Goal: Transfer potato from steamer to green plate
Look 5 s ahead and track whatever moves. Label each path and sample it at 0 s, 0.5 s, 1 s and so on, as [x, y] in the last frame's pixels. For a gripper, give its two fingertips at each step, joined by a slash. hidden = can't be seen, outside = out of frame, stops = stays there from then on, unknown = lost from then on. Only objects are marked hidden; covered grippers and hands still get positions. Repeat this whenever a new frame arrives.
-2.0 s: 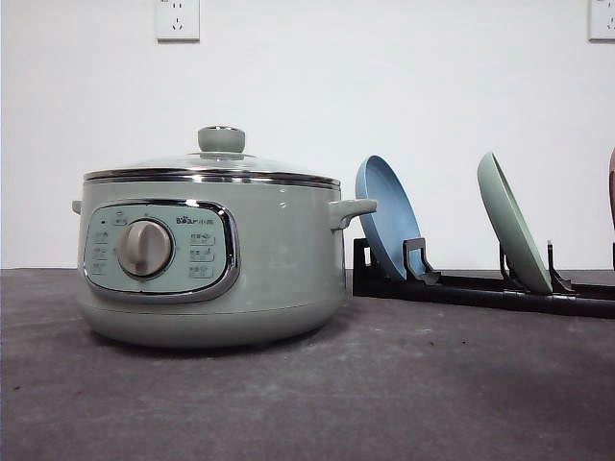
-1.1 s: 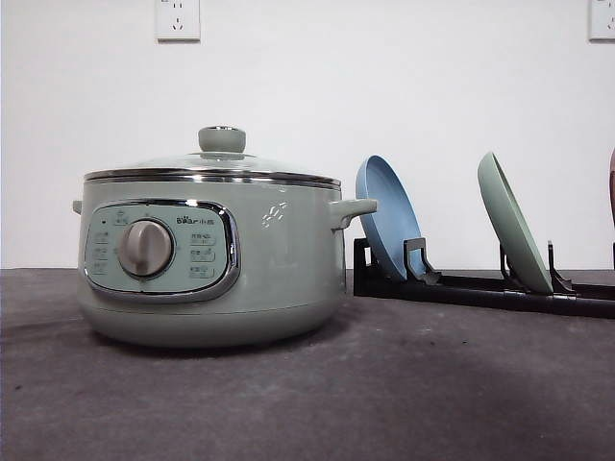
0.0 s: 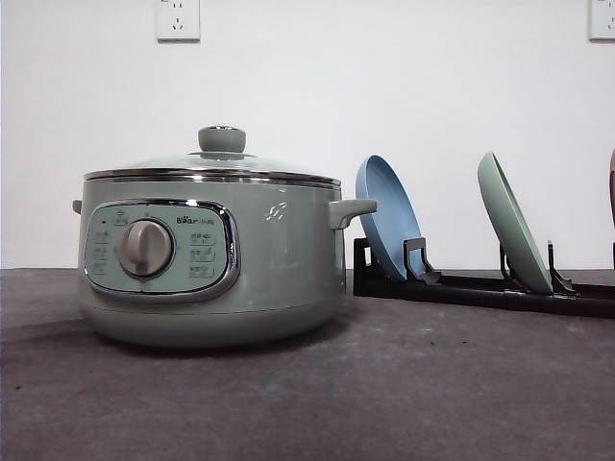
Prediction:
green plate: [514, 223] [514, 223] [514, 223] [514, 223] [514, 223] [514, 223] [514, 223] [513, 222] [511, 119] [535, 49] [553, 60]
robot's right gripper: outside outside outside outside [477, 27]/[530, 69] [451, 114]/[492, 140] [453, 156]/[480, 172] [465, 168]/[465, 168] [461, 73]/[462, 73] outside outside

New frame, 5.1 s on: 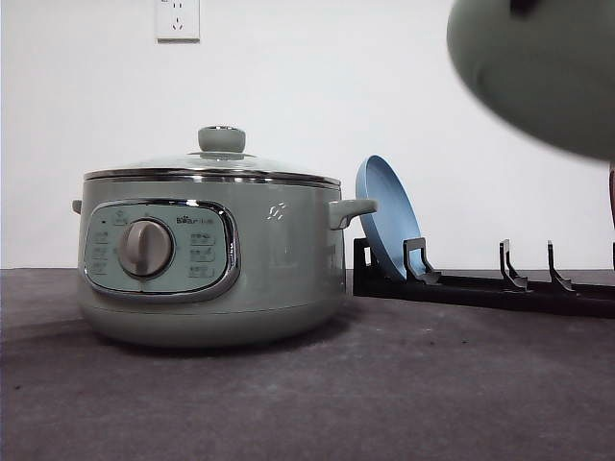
green plate: [553, 67] [550, 244] [539, 333] [532, 364] [529, 379] stops
robot's left gripper: outside outside outside outside outside outside outside outside [193, 81]/[246, 56] [230, 148]/[281, 131] [237, 161]/[283, 146]
robot's right gripper: [504, 17]/[505, 17] [499, 219]/[499, 219] [466, 352]/[466, 352] [417, 387]/[448, 372] [338, 191]/[421, 218] outside/[580, 17] outside outside outside outside outside

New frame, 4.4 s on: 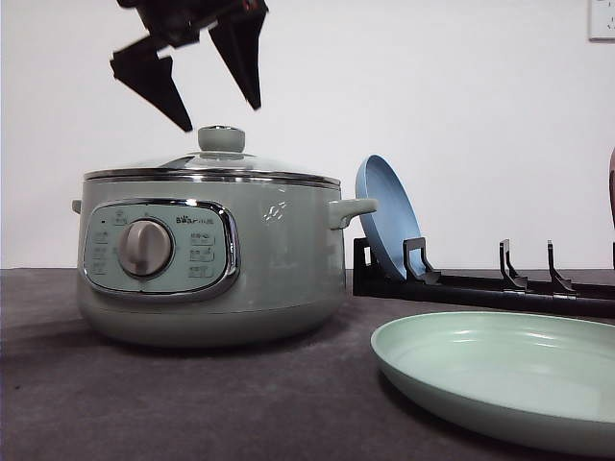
glass steamer lid: [213, 163] [213, 163] [213, 163] [206, 159] [188, 148] [170, 138] [126, 136] [66, 141] [6, 145] stops
robot's left gripper: [228, 136]/[279, 119] [233, 161]/[281, 146] [250, 158]/[276, 150] [260, 154]/[260, 154] [255, 139]/[255, 139] [249, 109]/[249, 109] [131, 122]/[131, 122] [27, 124]/[27, 124] [11, 124]/[11, 124] stops
robot's right gripper: outside outside outside outside outside outside outside outside/[477, 40] [230, 73]/[284, 123] [176, 184]/[227, 202] [172, 241]/[221, 247]

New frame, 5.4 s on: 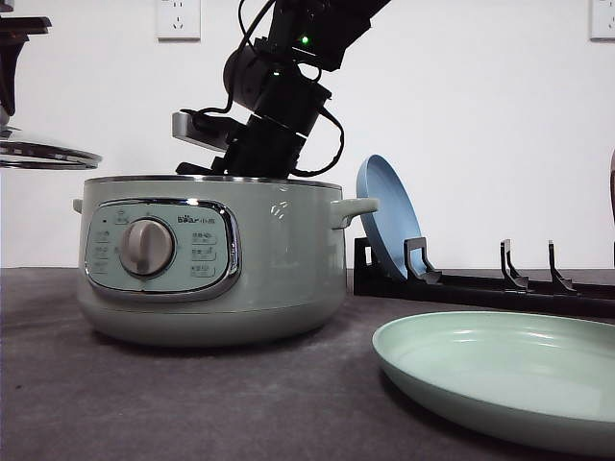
glass steamer lid: [6, 145] [2, 145] [2, 145] [2, 145] [2, 145] [3, 145] [4, 145] [10, 144] [35, 142] [116, 138] [195, 133]
orange-brown potato: hidden [224, 158] hidden [551, 4] [551, 219] [544, 319] [541, 347] stops
robot's left gripper: [10, 124]/[10, 124] [4, 124]/[4, 124] [5, 124]/[5, 124] [5, 124]/[5, 124] [5, 124]/[5, 124] [6, 124]/[6, 124] [8, 124]/[8, 124] [8, 124]/[8, 124] [39, 123]/[39, 123] [138, 123]/[138, 123] [250, 110]/[250, 110]
robot's right gripper: [182, 268]/[207, 270] [186, 180]/[208, 187] [285, 12]/[306, 26] outside [514, 231]/[546, 240] [483, 344]/[517, 349] [475, 372]/[540, 377] [468, 120]/[545, 149] outside outside outside

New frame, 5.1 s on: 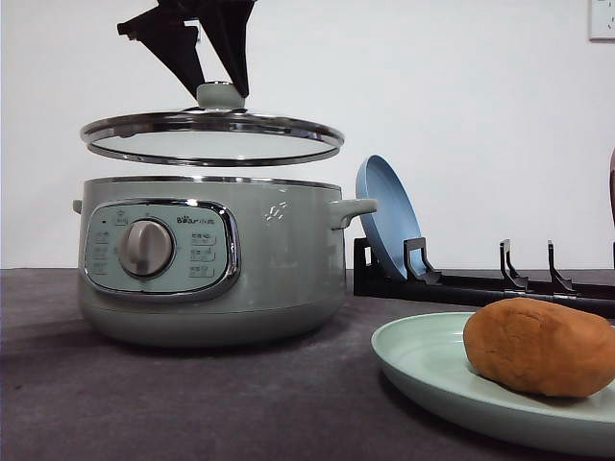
glass steamer lid: [212, 132] [214, 159] stops
robot's left gripper: [257, 110]/[257, 110] [260, 152]/[260, 152] [263, 154]/[263, 154] [264, 154]/[264, 154] [265, 152]/[265, 152] [265, 151]/[265, 151] [262, 152]/[262, 152] [243, 154]/[294, 138] [203, 34]/[259, 4] outside outside

